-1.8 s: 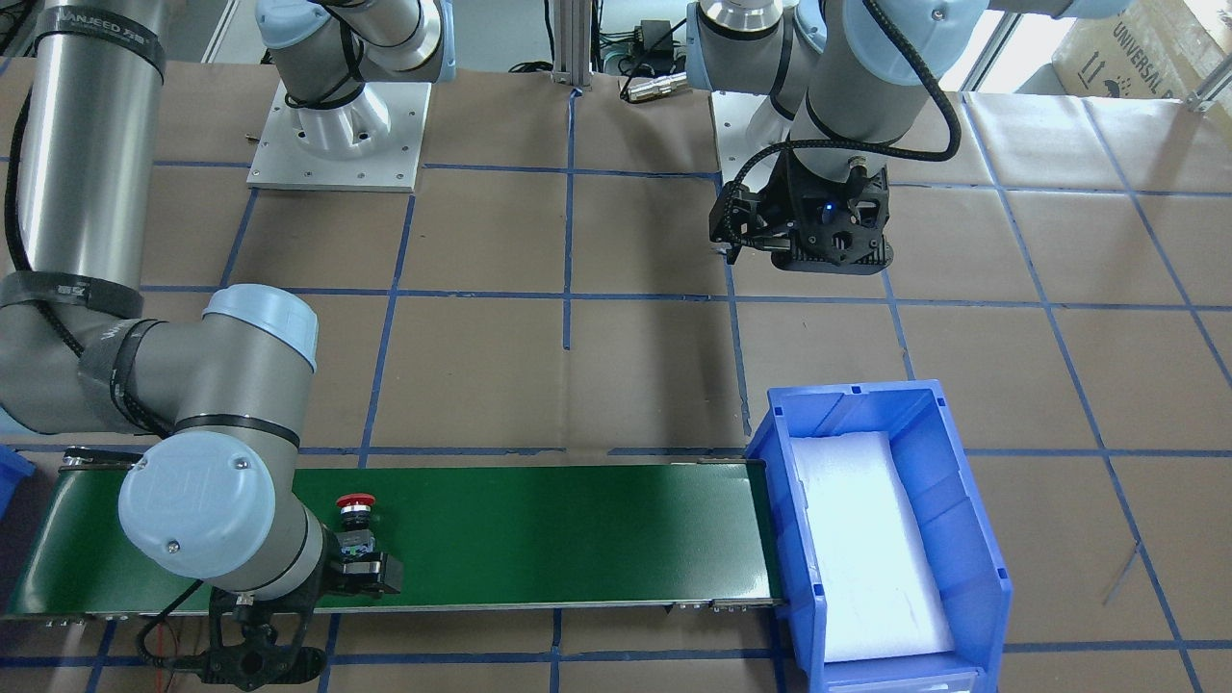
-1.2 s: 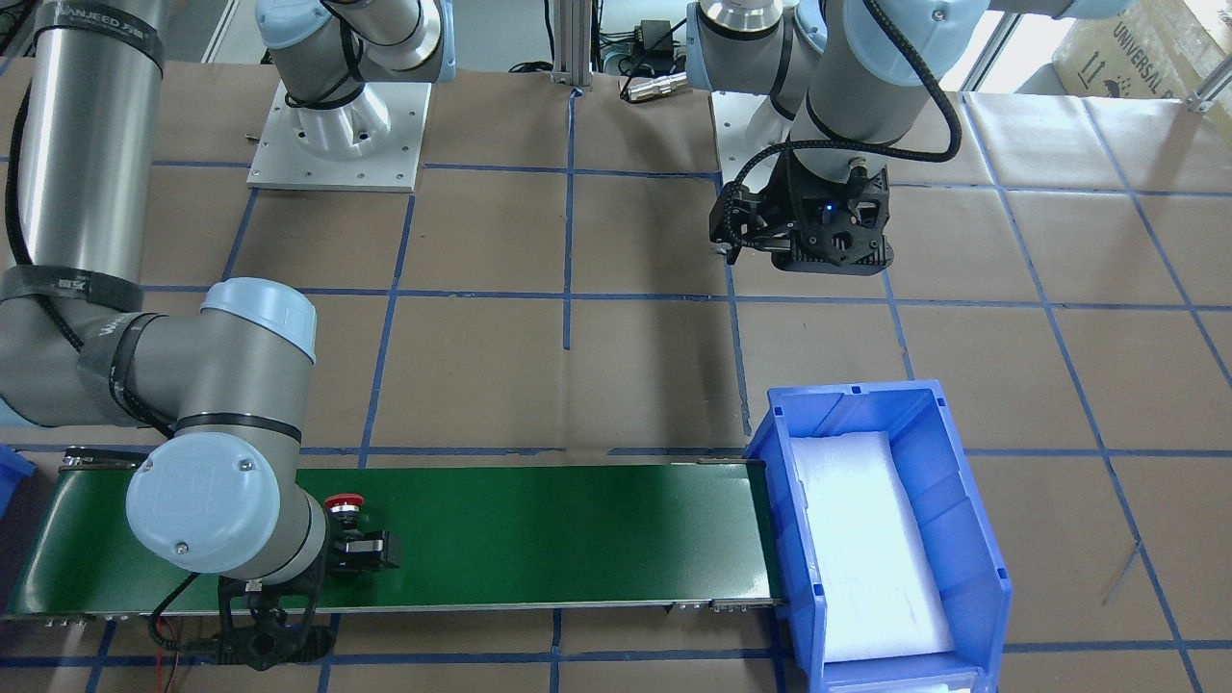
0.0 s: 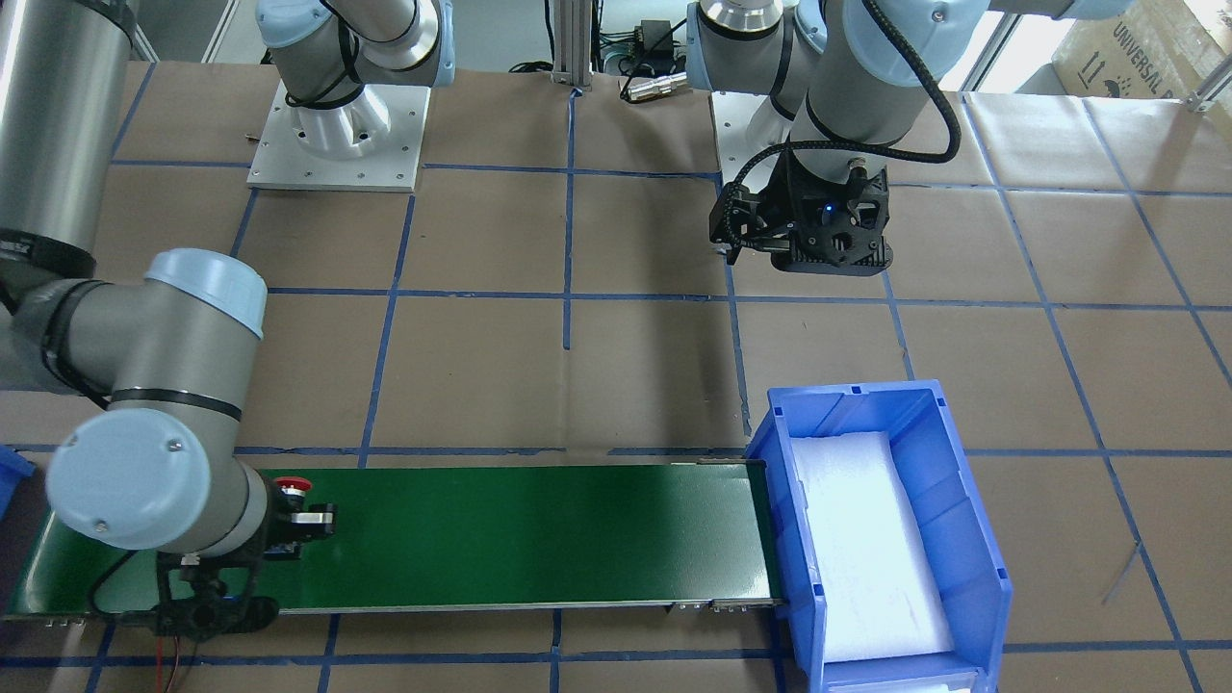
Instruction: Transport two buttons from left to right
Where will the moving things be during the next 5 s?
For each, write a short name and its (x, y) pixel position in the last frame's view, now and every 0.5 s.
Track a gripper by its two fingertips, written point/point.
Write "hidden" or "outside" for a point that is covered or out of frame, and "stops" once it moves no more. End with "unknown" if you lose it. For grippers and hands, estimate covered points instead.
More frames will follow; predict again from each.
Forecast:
red-capped black push button: (291, 518) (132, 463) (41, 429) hidden hidden hidden hidden hidden hidden hidden hidden
robot's right gripper: (309, 534)/(270, 536) (151, 487)/(108, 486) (46, 456)/(2, 453) (25, 444)/outside outside outside outside outside outside outside (95, 374)/outside

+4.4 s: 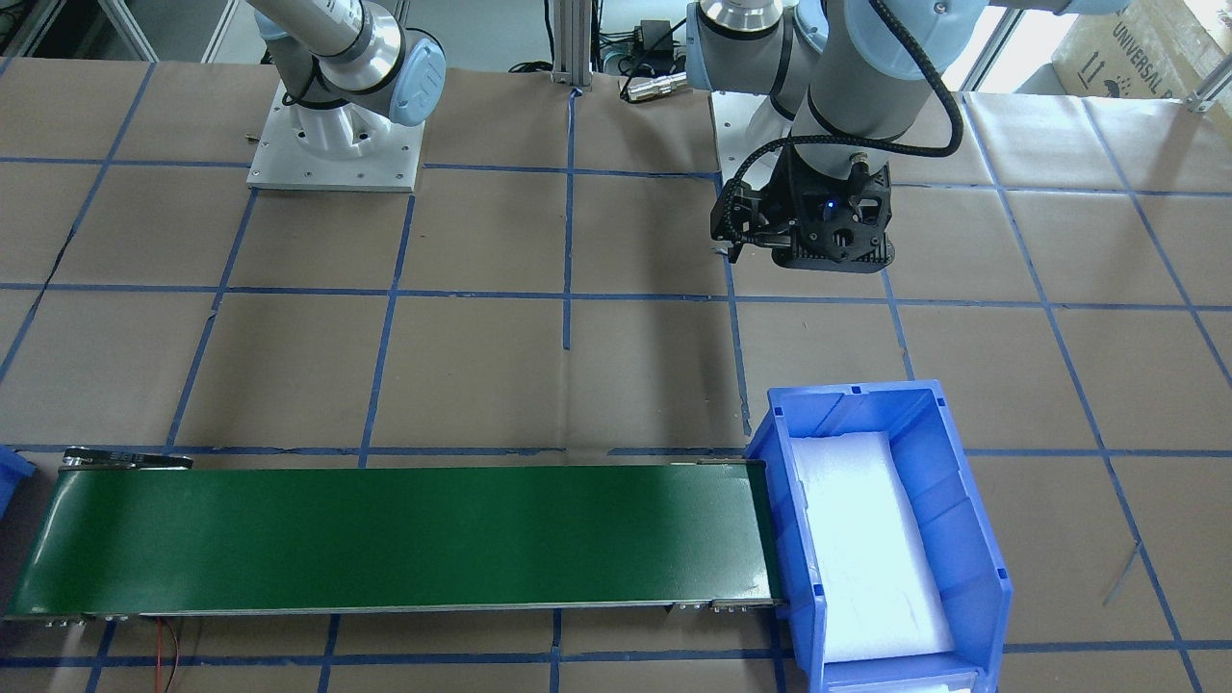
robot's left gripper: (819, 262)/(735, 256) (823, 260)/(738, 254) (824, 259)/(739, 254) (824, 259)/(739, 254) (825, 259)/(739, 253) (848, 259)/(757, 255) (854, 236)/(761, 234) (864, 169)/(769, 167) (891, 143)/(794, 144) (901, 219)/(801, 220) (901, 294)/(799, 298)
robot's right gripper: outside (54, 397)/outside (202, 310)/(102, 308) (313, 246)/(215, 247) (351, 214)/(255, 214) (335, 283)/(238, 278) (349, 284)/(251, 277) (352, 264)/(252, 257) (345, 193)/(243, 185) (343, 173)/(241, 164) (343, 175)/(243, 165)

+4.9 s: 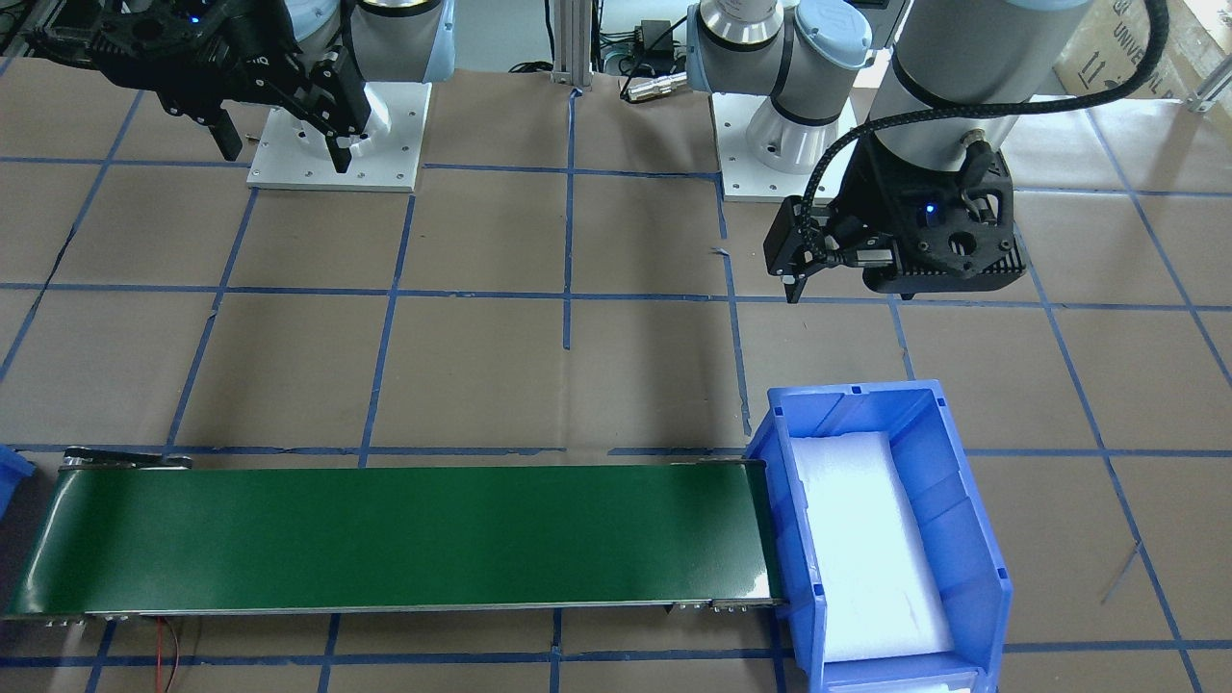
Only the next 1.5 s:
robot's left gripper: (899, 292)/(796, 295) (940, 297)/(838, 305) (975, 308)/(877, 320) (957, 340)/(865, 352)
robot's right gripper: (343, 174)/(243, 164) (327, 182)/(227, 168) (339, 184)/(241, 172) (363, 248)/(262, 244)

